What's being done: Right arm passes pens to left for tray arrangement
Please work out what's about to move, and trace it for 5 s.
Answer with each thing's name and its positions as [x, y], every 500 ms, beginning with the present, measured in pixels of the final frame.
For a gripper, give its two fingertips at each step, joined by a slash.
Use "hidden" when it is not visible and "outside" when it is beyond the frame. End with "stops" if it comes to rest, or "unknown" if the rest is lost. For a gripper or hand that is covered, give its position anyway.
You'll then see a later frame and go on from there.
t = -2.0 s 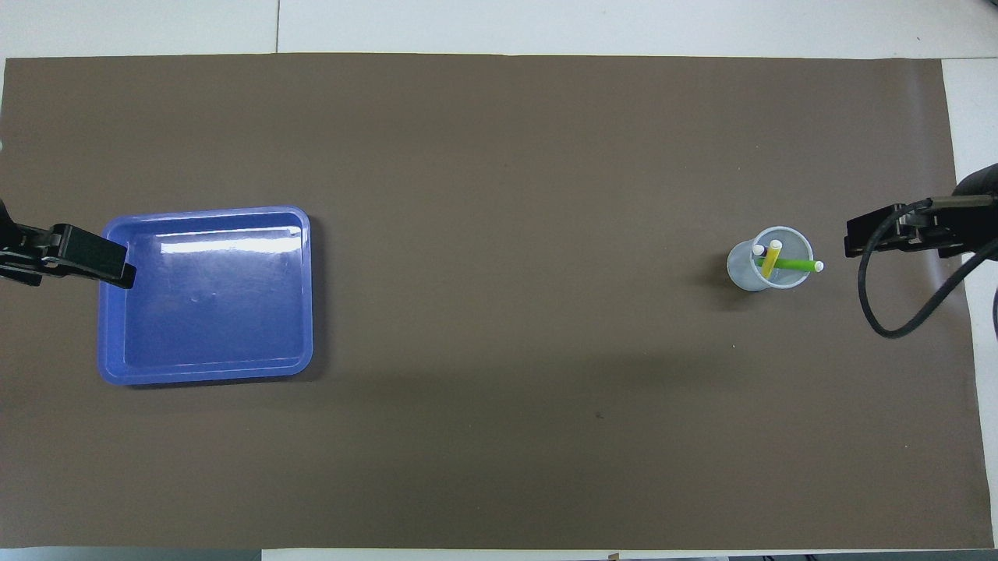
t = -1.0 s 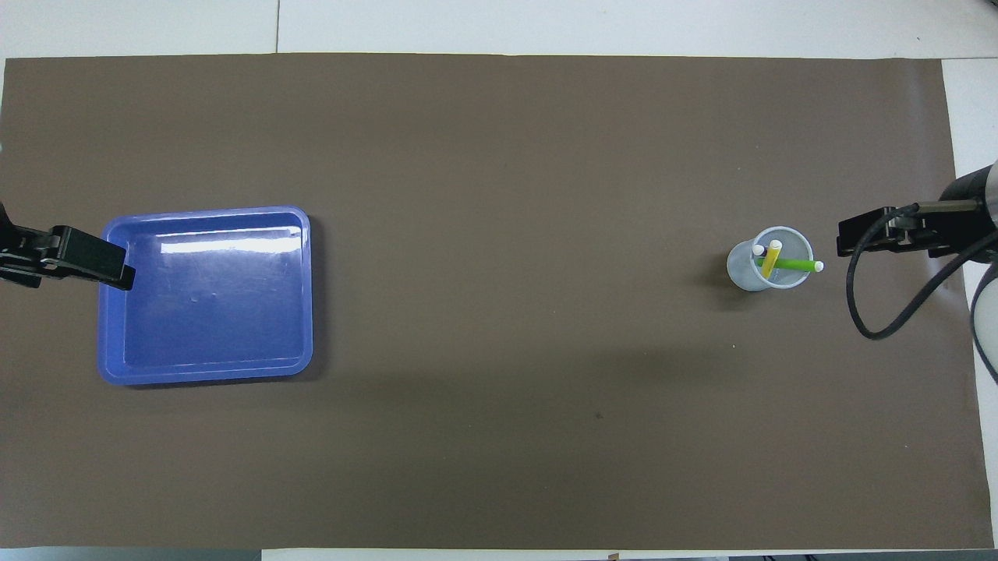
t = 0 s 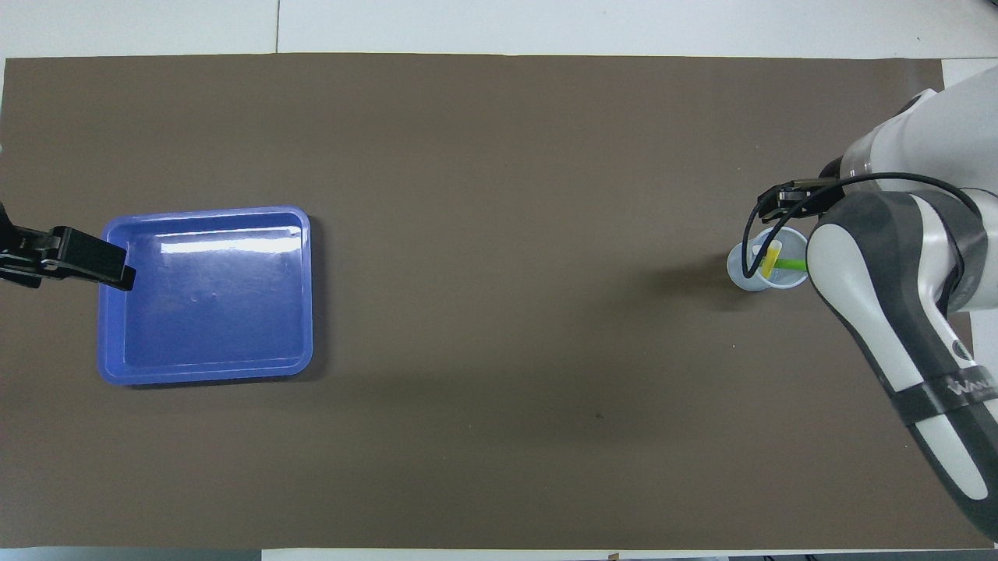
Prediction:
yellow pen: [769, 262] [769, 262] [769, 262] [770, 262] [772, 262] [772, 262] [792, 259] [777, 255] [648, 242] [539, 224] [469, 221]
robot's left gripper: [123, 278]/[36, 277] [119, 278]/[31, 277] [119, 281]/[31, 280] [119, 282]/[31, 281] [114, 285]/[24, 283] [114, 284]/[24, 282] [116, 287]/[27, 286] [121, 297]/[33, 296] [125, 292]/[36, 293] [177, 242]/[110, 298] [268, 191]/[245, 279]
robot's right gripper: [827, 213]/[771, 214] [801, 239]/[761, 240] [800, 241]/[766, 243] [804, 243]/[772, 244] [803, 248]/[776, 249] [796, 245]/[784, 245] [826, 240]/[813, 240] [828, 234]/[815, 233] [688, 227]/[679, 217] [575, 216]/[569, 203] [507, 216]/[503, 201]

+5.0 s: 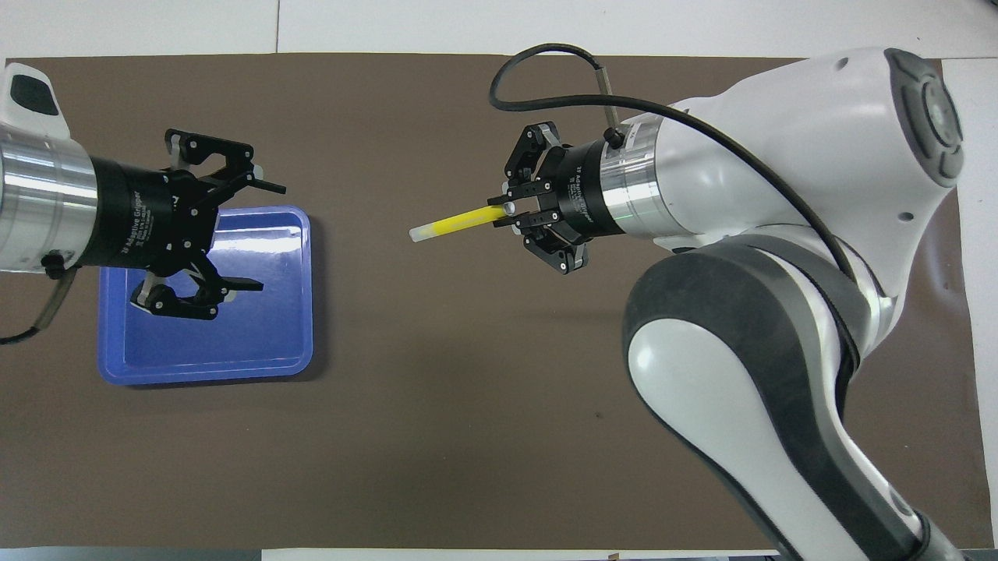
yellow pen: [463, 221] [428, 245] [415, 262] [405, 273] [405, 273] [404, 274] [402, 276] [398, 273] [387, 268] [376, 262] [334, 274]
robot's left gripper: [276, 189]/[256, 278] [330, 192]/[341, 277] [365, 204]/[379, 285] [392, 223]/[407, 301] [396, 234]/[408, 301] [397, 248]/[406, 295] [403, 267]/[406, 282] [403, 267]/[406, 282] [400, 265]/[402, 280] [375, 253]/[376, 268] [335, 260]/[330, 274]
robot's right gripper: [503, 218]/[499, 203] [470, 241]/[465, 226] [455, 258]/[449, 243] [444, 267]/[438, 252] [445, 266]/[439, 252] [444, 268]/[438, 253] [444, 269]/[438, 255] [444, 269]/[438, 255] [492, 271]/[470, 231] [619, 281]/[560, 232] [744, 275]/[670, 267]

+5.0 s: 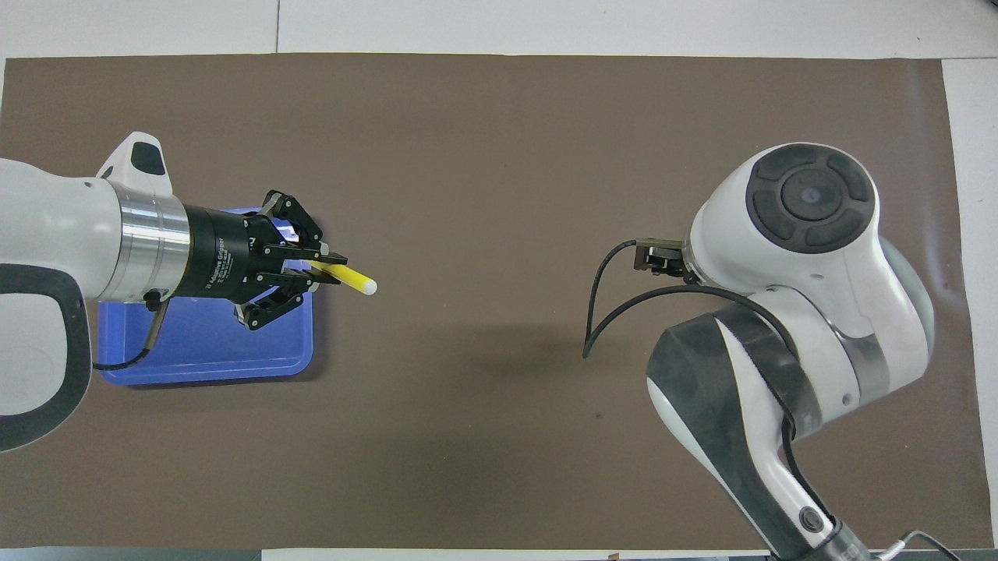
yellow pen: [337, 273] [292, 290] [252, 290] [248, 272] [243, 279] [246, 286] [232, 288] [228, 288] stops
purple pen: hidden hidden hidden hidden hidden hidden hidden hidden [680, 266] [572, 271] [486, 270]
robot's left gripper: [337, 259]/[333, 273] [296, 277]/[287, 285] [258, 289]/[247, 291] [254, 268]/[244, 268] [250, 276]/[240, 277] [252, 284]/[243, 285] [269, 280]/[219, 286] [271, 279]/[215, 286] [260, 261]/[202, 272] [275, 206]/[226, 257] [304, 170]/[284, 254]
robot's right gripper: [739, 275]/[665, 265] [779, 255]/[709, 264] [800, 252]/[745, 259] [786, 249]/[750, 254] [782, 253]/[753, 257] [777, 249]/[763, 251] [783, 246]/[769, 248] [801, 251]/[786, 251] [716, 266]/[703, 262] [610, 270]/[600, 259] [512, 272]/[504, 259]

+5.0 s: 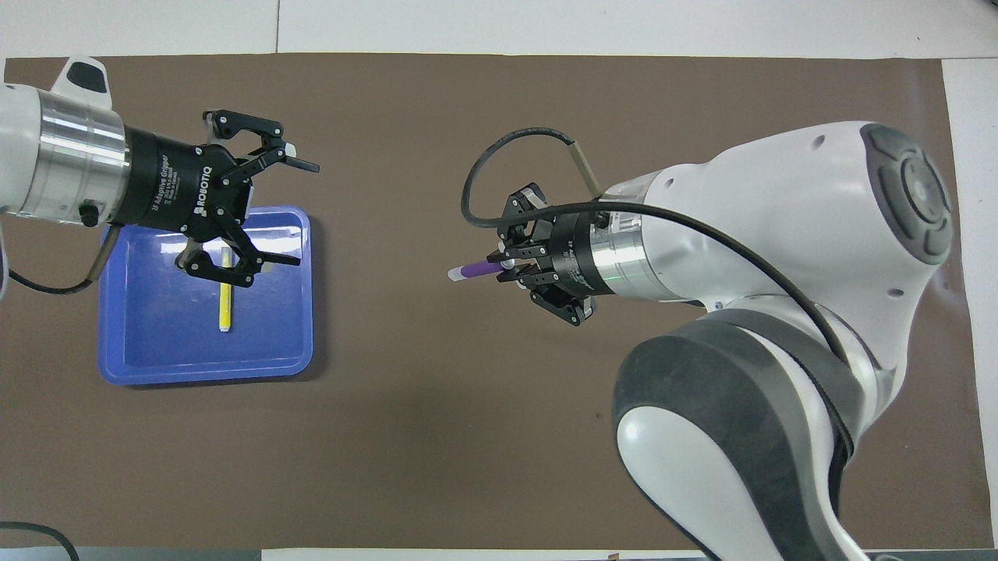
purple pen: [479, 270] [417, 272] [408, 277] [401, 282] [407, 276] [405, 277] [397, 281] [392, 283] [385, 287] stops
robot's left gripper: [311, 170]/[294, 254] [379, 195]/[380, 278] [380, 216]/[380, 299] [381, 211]/[387, 289] [393, 230]/[397, 279] [394, 236]/[395, 299] [383, 249]/[389, 319] [372, 245]/[383, 314] [377, 242]/[386, 307] [389, 246]/[397, 302] [383, 251]/[389, 305]
robot's right gripper: [507, 270]/[500, 256] [446, 273]/[439, 257] [438, 277]/[431, 261] [431, 283]/[423, 268] [429, 283]/[422, 267] [425, 287]/[418, 271] [417, 290]/[410, 275] [412, 294]/[404, 279] [406, 297]/[398, 282] stops

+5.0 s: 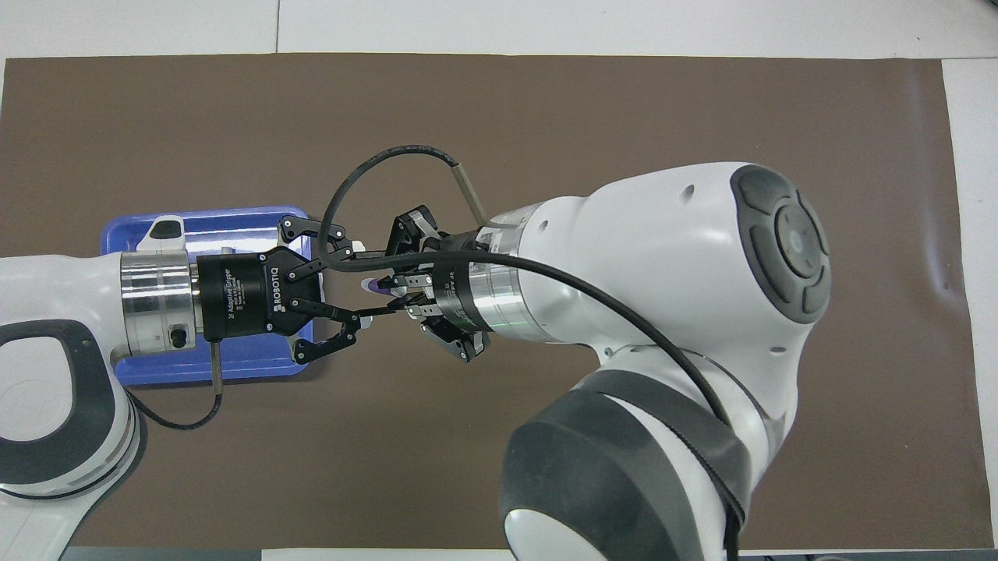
purple pen: [380, 287] [380, 288] [380, 287] [381, 286] [384, 294] [373, 326] [334, 352] [263, 337] [208, 321] [179, 318] [159, 316]
robot's left gripper: [383, 251]/[389, 305] [391, 272]/[392, 290] [390, 273]/[391, 289] [389, 273]/[390, 289] [388, 273]/[389, 289] [386, 320]/[381, 332] [346, 347]/[336, 353] [279, 330]/[267, 332] [179, 314]/[167, 315] [162, 315]/[151, 316] [168, 311]/[157, 312]
robot's right gripper: [401, 297]/[393, 281] [402, 295]/[395, 279] [401, 295]/[393, 280] [420, 315]/[390, 261] [509, 301]/[456, 240] [643, 275]/[580, 239] [779, 254]/[715, 246] [863, 247]/[804, 247] [851, 261]/[804, 252] [836, 267]/[796, 254] [832, 270]/[794, 257]

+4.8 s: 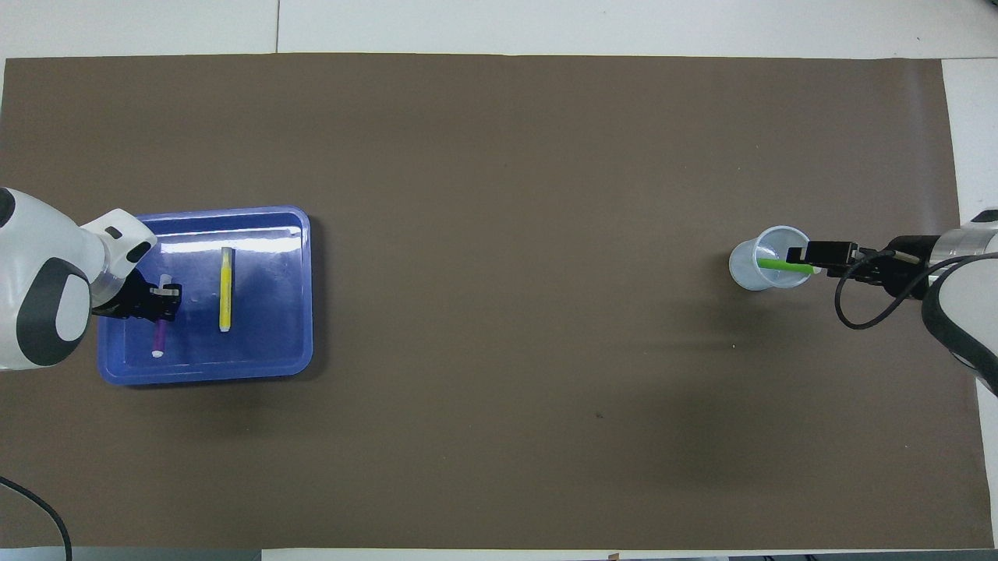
green pen: [784, 265] [780, 270] [780, 272] [781, 271] [780, 269] [780, 268] [779, 268] [778, 267] [782, 268] [794, 297] [703, 296]
translucent plastic cup: [772, 259] [772, 259] [772, 259] [772, 259] [772, 259] [772, 259] [770, 257] [770, 257] [764, 251] [753, 251] [753, 251]
robot's left gripper: [168, 313]/[157, 314] [176, 310]/[148, 313] [187, 306]/[129, 313] [182, 304]/[123, 313] [202, 240]/[149, 278] [249, 196]/[220, 267] [285, 210]/[272, 288] [279, 206]/[270, 286] [278, 204]/[269, 284] [277, 203]/[269, 283] [297, 204]/[287, 285]
robot's right gripper: [834, 268]/[795, 255] [822, 269]/[794, 260] [810, 266]/[800, 263] [819, 265]/[798, 258] [820, 269]/[799, 264] [816, 275]/[795, 270] [812, 274]/[797, 271] [807, 273]/[799, 271] [815, 271]/[806, 270] [839, 305]/[830, 304] [733, 302]/[721, 306]

